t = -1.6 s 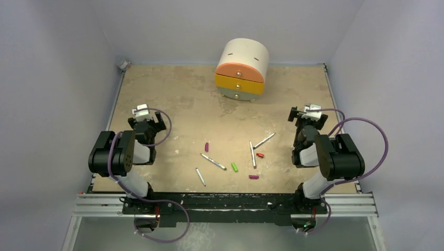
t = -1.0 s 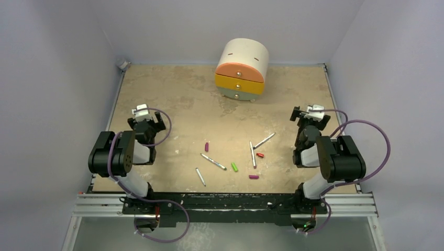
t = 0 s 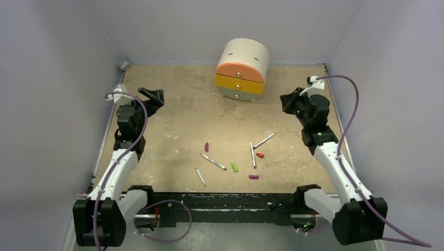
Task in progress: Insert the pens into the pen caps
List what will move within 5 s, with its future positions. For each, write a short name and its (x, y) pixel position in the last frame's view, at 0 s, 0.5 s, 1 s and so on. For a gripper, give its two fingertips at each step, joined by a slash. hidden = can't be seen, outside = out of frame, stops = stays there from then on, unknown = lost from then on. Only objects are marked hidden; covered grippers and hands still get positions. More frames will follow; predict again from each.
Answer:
white pen with green tip: (264, 141) (264, 141) (264, 141) (263, 140) (261, 139) (257, 129) (247, 113) (234, 109) (224, 106) stops
robot's left gripper: (149, 100)/(162, 90) (149, 102)/(166, 92) (146, 108)/(164, 99) (137, 117)/(156, 108) (136, 118)/(156, 109) (149, 115)/(167, 109) (189, 101)/(195, 101) (209, 108)/(211, 115) (221, 109)/(225, 115) stops
robot's right gripper: (281, 96)/(281, 96) (292, 104)/(302, 109) (272, 120)/(282, 127) (266, 130)/(273, 135) (263, 132)/(265, 133) (262, 129)/(262, 129) (245, 92)/(245, 92) (228, 98)/(228, 98) (224, 97)/(224, 97) (223, 97)/(223, 97) (219, 96)/(219, 96)

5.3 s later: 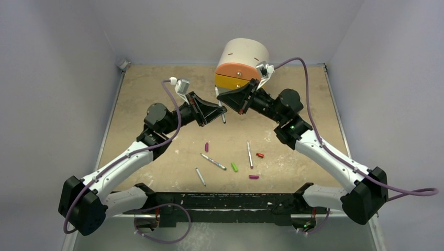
white pen with green tip: (220, 104) (220, 107) (219, 109) (217, 109) (215, 108) (206, 100) (192, 97) (189, 99) (189, 103) stops
robot's left gripper: (226, 108)/(226, 108) (224, 112)/(225, 113) (223, 113)/(225, 115) (221, 105)/(223, 107) (223, 110)/(224, 111) (212, 103)/(213, 104) (195, 99)/(196, 99) (193, 104)/(195, 104) (191, 106)/(192, 107) stops
robot's right gripper: (218, 95)/(218, 95) (217, 96)/(220, 93) (216, 96)/(216, 96) (214, 96)/(214, 96) (214, 94)/(214, 94) (248, 84)/(256, 83) (251, 121)/(251, 121) (232, 149)/(235, 148) (230, 156)/(234, 156) (229, 161)/(229, 161) (234, 168)/(234, 168)

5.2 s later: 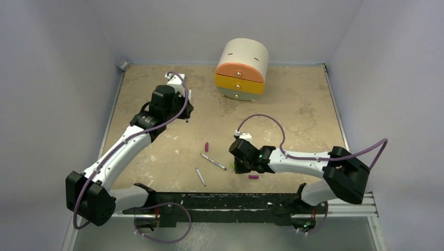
white pen with green tip: (189, 105) (189, 105) (188, 105) (188, 106) (188, 107) (188, 106) (189, 107) (190, 108) (193, 108) (209, 111) (219, 120)
green pen cap: (234, 167) (232, 166) (231, 163) (229, 159) (227, 155) hidden hidden hidden hidden hidden (233, 92)
robot's left gripper: (191, 107)/(192, 108) (191, 108)/(192, 108) (190, 108)/(192, 109) (190, 109)/(192, 110) (190, 109)/(192, 110) (190, 109)/(191, 109) (192, 109)/(193, 110) (192, 109)/(193, 110) (193, 111)/(194, 112) (216, 114)/(217, 114) (225, 123)/(226, 124)
robot's right gripper: (235, 169)/(235, 169) (236, 170)/(236, 170) (232, 163)/(232, 163) (232, 154)/(232, 154) (225, 145)/(235, 144) (225, 155)/(233, 156) (224, 155)/(231, 157) (224, 154)/(229, 155) (226, 153)/(226, 153) (240, 108)/(240, 108) (234, 91)/(234, 91)

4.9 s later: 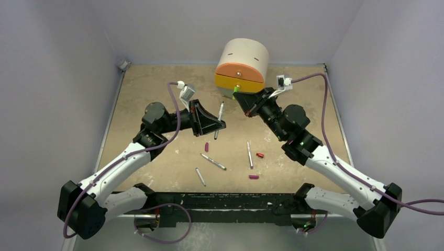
white pen with green tip: (219, 120) (219, 120) (219, 119) (219, 117) (218, 115) (217, 114) (215, 112) (212, 110) (212, 111) stops
green pen cap: (235, 93) (227, 92) (224, 93) (223, 94) (222, 92) (219, 94) (217, 95) (217, 94) hidden hidden hidden
robot's left gripper: (225, 123)/(225, 124) (225, 123)/(226, 124) (225, 123)/(226, 124) (225, 120)/(225, 121) (224, 117)/(224, 118) (223, 116)/(223, 117) (221, 113)/(222, 114) (218, 110)/(219, 111) (218, 113)/(219, 115) (216, 115)/(217, 116) (218, 111)/(219, 112)
robot's right gripper: (236, 92)/(236, 92) (226, 90)/(226, 90) (225, 92)/(225, 92) (224, 93)/(224, 93) (222, 92)/(222, 92) (220, 93)/(220, 93) (217, 95)/(217, 95) (215, 95)/(218, 93) (212, 96)/(217, 92) (210, 94)/(211, 94) (211, 94)/(211, 94)

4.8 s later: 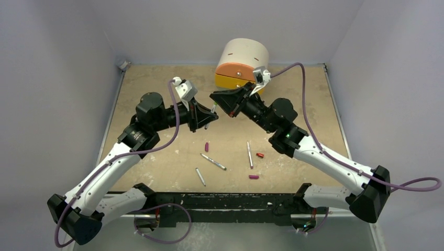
white pen with green tip: (212, 113) (210, 114) (208, 115) (205, 115) (192, 114) (187, 119) (187, 124) (187, 129) stops
green pen cap: hidden hidden hidden (213, 102) hidden hidden hidden hidden hidden (190, 119) (190, 119)
robot's left gripper: (217, 113)/(218, 114) (217, 112)/(218, 113) (218, 118)/(219, 119) (208, 116)/(209, 118) (190, 115)/(191, 115) (185, 121)/(187, 121) (186, 127)/(188, 127) (185, 130)/(188, 131) (183, 122)/(187, 123) (177, 99)/(182, 99) (178, 104)/(183, 105)
robot's right gripper: (210, 95)/(211, 95) (210, 96)/(211, 96) (213, 100)/(214, 99) (237, 96)/(244, 93) (236, 115)/(243, 114) (234, 119)/(242, 117) (234, 119)/(243, 118) (234, 119)/(243, 117) (233, 122)/(242, 120) (223, 150)/(230, 145) (210, 163)/(217, 158)

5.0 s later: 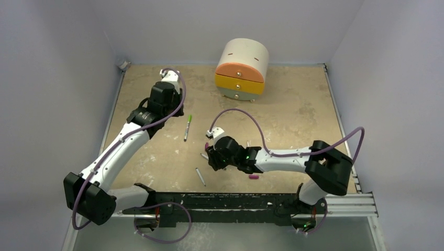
white pen with grey end: (214, 162) hidden hidden hidden (214, 149) (219, 124) (220, 114) (220, 105) (218, 105) stops
robot's left gripper: (177, 105)/(183, 105) (176, 106)/(181, 106) (176, 106)/(181, 106) (175, 108)/(180, 108) (180, 105)/(185, 106) (204, 97)/(206, 101) (206, 100)/(206, 105) (214, 111)/(213, 117) (217, 109)/(217, 114) (219, 109)/(218, 114) (222, 109)/(222, 110)
robot's right gripper: (209, 162)/(216, 158) (209, 164)/(215, 159) (207, 164)/(212, 160) (208, 161)/(209, 160) (212, 149)/(212, 149) (222, 110)/(222, 110) (218, 108)/(218, 108) (221, 98)/(221, 98) (218, 98)/(218, 98) (212, 101)/(212, 101) (215, 101)/(217, 99)

